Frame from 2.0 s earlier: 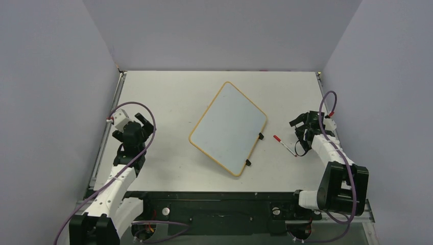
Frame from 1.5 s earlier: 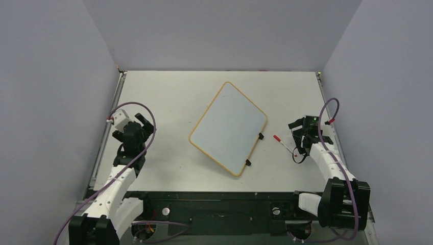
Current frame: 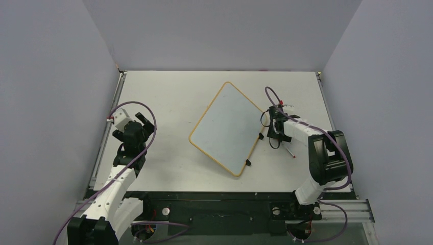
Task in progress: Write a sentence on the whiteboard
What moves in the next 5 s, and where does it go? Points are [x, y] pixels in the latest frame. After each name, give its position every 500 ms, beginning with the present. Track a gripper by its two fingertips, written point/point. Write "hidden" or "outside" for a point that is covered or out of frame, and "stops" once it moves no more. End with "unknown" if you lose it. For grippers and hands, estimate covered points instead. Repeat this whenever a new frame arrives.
white marker pen: [286, 147] [278, 145] [275, 144] [266, 135] [255, 123] [240, 114] [228, 116] [223, 115] [217, 106] [214, 100] [220, 100]
red marker cap: hidden hidden hidden hidden hidden [240, 96] [227, 98] [220, 98] [210, 90] [204, 85] [210, 87]
robot's left gripper: [133, 131]/[147, 121] [133, 132]/[147, 121] [133, 131]/[148, 121] [139, 125]/[152, 117] [175, 107]/[186, 107] [211, 113]/[216, 117] [226, 112]/[229, 116] [227, 111]/[228, 111] [214, 98]/[215, 98] [214, 92]/[214, 92] [213, 92]/[213, 92]
robot's right gripper: [275, 137]/[285, 140] [277, 136]/[279, 137] [277, 136]/[279, 137] [276, 137]/[278, 137] [266, 112]/[268, 113] [240, 100]/[241, 100] [225, 101]/[227, 101] [222, 103]/[224, 103] [229, 109]/[241, 105] [220, 112]/[226, 108] [217, 111]/[218, 110]

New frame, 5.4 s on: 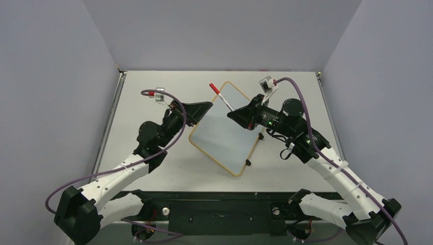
white marker pen: [225, 101] [222, 114] [220, 120] [219, 122] [219, 112] [223, 104] [227, 103] [229, 103] [230, 104] [229, 106] [241, 106]
red marker cap: [214, 89] [211, 103] [207, 111] [205, 113] [202, 106] [204, 101] [209, 100] [212, 101] [212, 101] [212, 104] [193, 106]
robot's left gripper: [209, 102]/[211, 102] [204, 102]/[205, 103] [205, 107]/[206, 108] [205, 109]/[206, 109] [202, 103]/[202, 104] [202, 96]/[202, 96] [208, 97]/[208, 97] [212, 98]/[211, 98] [212, 98]/[212, 98] [213, 102]/[213, 102] [191, 98]/[190, 99]
robot's right gripper: [228, 114]/[230, 113] [229, 127]/[230, 125] [225, 130]/[226, 129] [224, 131]/[225, 130] [222, 128]/[233, 117] [225, 112]/[233, 104] [221, 105]/[225, 100] [221, 101]/[223, 98] [221, 100]/[222, 99] [224, 103]/[225, 102] [240, 96]/[240, 96]

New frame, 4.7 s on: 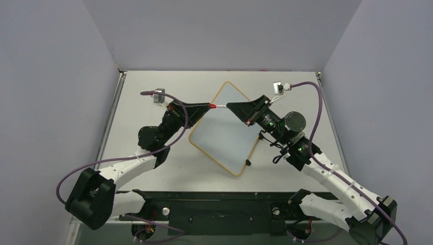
white marker pen: [228, 107] [250, 105] [261, 109] [265, 115] [265, 116] [264, 119] [261, 121] [252, 122] [244, 122] [240, 123] [232, 126]
red marker cap: [211, 106] [180, 105] [170, 120] [169, 138] [170, 133] stops
robot's left gripper: [209, 103]/[209, 104] [175, 97]/[176, 96] [168, 136]/[169, 135] [166, 140]/[170, 136] [162, 138]/[170, 132] [166, 119]/[178, 115] [194, 116]/[204, 115] [204, 114]/[209, 114] [213, 110]/[214, 110] [220, 107]/[221, 107] [219, 108]/[223, 108]
robot's right gripper: [229, 103]/[229, 103] [244, 98]/[245, 99] [253, 107]/[255, 107] [256, 110]/[258, 111] [256, 112]/[258, 112] [257, 114]/[259, 114] [256, 117]/[257, 117] [247, 120]/[248, 119] [236, 117]/[237, 116] [230, 121]/[232, 120] [219, 125]/[220, 124]

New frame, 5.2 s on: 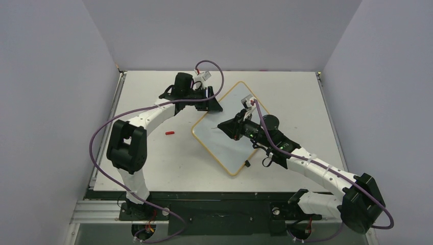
white marker pen: [227, 127] [227, 127] [226, 129] [220, 128] [216, 127] [216, 128] [220, 132] [222, 134] [220, 131] [216, 128] [215, 126]
robot's right gripper: [218, 125]/[220, 124] [218, 125]/[220, 124] [217, 127]/[218, 126] [210, 128]/[211, 127] [207, 125]/[208, 124] [206, 125]/[208, 124] [212, 131]/[214, 130] [216, 136]/[218, 135] [209, 126]/[211, 125] [206, 125]/[208, 124] [206, 124]/[208, 123]

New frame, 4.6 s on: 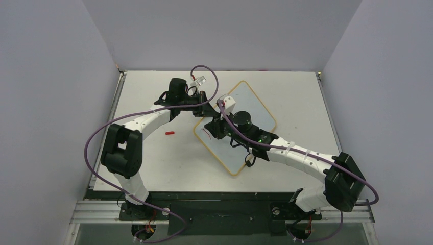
white marker pen: [214, 128] [215, 126] [216, 123] [220, 125] [220, 128] [217, 130] [219, 130] [223, 130] [227, 132] [228, 128] [228, 124]
robot's right gripper: [205, 125]/[207, 124] [207, 123]/[208, 122] [209, 119]/[210, 118] [213, 121]/[215, 120] [212, 125]/[214, 125] [208, 129]/[210, 128] [210, 128]/[212, 127] [215, 126]/[217, 126] [220, 130]/[222, 129] [225, 128]/[227, 128] [219, 121]/[221, 120]

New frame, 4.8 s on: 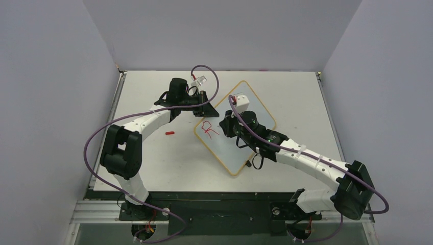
white marker pen: [228, 125] [227, 123] [227, 121] [227, 120] [227, 120] [228, 120] [228, 122] [231, 128] [239, 125] [247, 121] [247, 117]
robot's right gripper: [221, 123]/[223, 122] [217, 116]/[219, 115] [216, 115]/[218, 115] [219, 116]/[221, 116] [221, 114]/[223, 113] [220, 117]/[222, 117] [220, 119]/[222, 119] [224, 125]/[226, 124] [234, 127]/[236, 126] [240, 117]/[242, 116] [240, 113]/[242, 112]

